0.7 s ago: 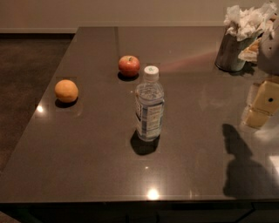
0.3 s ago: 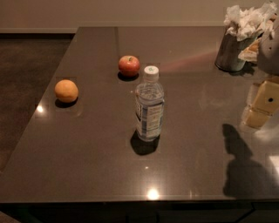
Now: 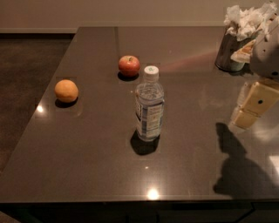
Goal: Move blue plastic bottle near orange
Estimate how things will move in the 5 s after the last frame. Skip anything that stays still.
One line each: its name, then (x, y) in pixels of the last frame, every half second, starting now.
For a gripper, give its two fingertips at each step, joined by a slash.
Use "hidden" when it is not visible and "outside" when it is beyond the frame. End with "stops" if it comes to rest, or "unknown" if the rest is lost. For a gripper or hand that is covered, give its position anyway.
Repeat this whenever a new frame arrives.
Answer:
clear plastic bottle with blue label: (150, 107) (150, 107) (150, 107) (149, 107) (147, 107) (146, 107) (133, 96) (115, 84) (96, 77) (86, 77) (84, 79)
robot gripper: (233, 129)/(231, 57) (200, 127)/(203, 58) (175, 129)/(179, 63) (158, 129)/(161, 69) (148, 122)/(153, 74) (138, 116)/(145, 78) (122, 103)/(130, 70) (103, 91)/(111, 58) (83, 83)/(90, 52) (73, 82)/(80, 53) (71, 84)/(78, 55)

